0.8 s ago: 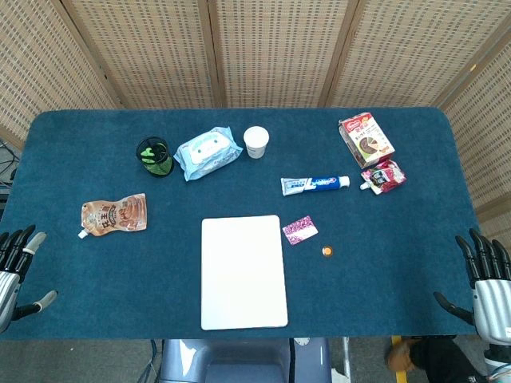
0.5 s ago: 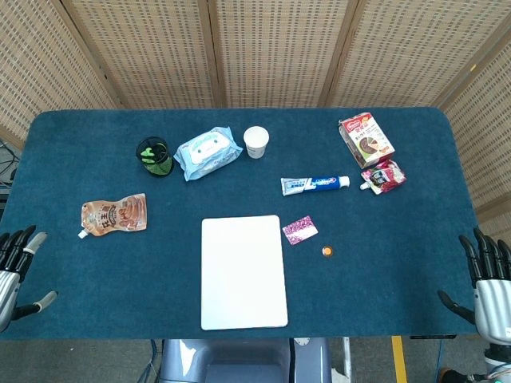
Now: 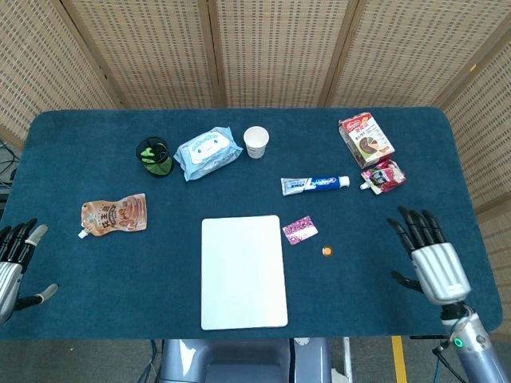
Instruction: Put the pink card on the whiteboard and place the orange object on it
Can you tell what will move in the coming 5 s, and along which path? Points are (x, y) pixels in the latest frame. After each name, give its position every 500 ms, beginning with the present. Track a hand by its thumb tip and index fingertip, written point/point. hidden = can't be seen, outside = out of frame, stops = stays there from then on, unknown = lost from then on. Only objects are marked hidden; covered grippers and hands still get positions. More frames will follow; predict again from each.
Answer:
pink patterned card: (300, 230) (300, 230) (300, 230) (300, 230) (299, 231) (282, 230) (257, 244) (246, 258) stops
left robot hand: (57, 286)/(46, 227) (56, 276)/(43, 217) (58, 273)/(47, 215) (60, 271)/(50, 213) (60, 271)/(50, 213) (60, 271)/(50, 213) (59, 272)/(48, 213) (58, 273)/(47, 214) (61, 274)/(53, 216) (64, 275)/(56, 217) (65, 276)/(58, 218)
right robot hand: (393, 273)/(389, 219) (325, 246)/(306, 209) (311, 239)/(294, 211) (302, 235)/(289, 213) (302, 236)/(290, 214) (289, 237)/(276, 213) (265, 251)/(245, 216) (265, 258)/(241, 215) (314, 251)/(297, 219) (330, 255)/(321, 233) (331, 256)/(325, 241)

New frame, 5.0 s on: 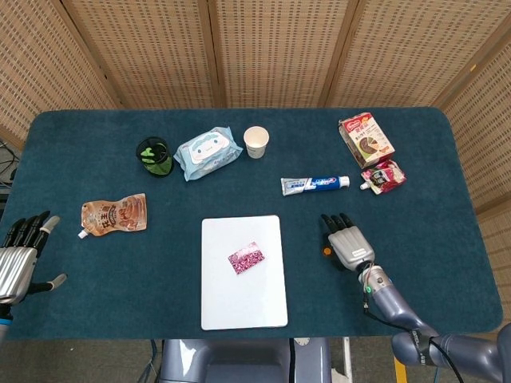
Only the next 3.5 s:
small round orange object: (327, 251) (326, 251) (326, 253) (319, 253) (277, 247) (243, 255) stops
right robot hand: (331, 256)/(325, 241) (330, 255)/(326, 243) (329, 257)/(324, 245) (322, 257)/(317, 245) (282, 253)/(274, 238) (248, 259)/(239, 244) (252, 260)/(237, 237) (261, 255)/(246, 223)

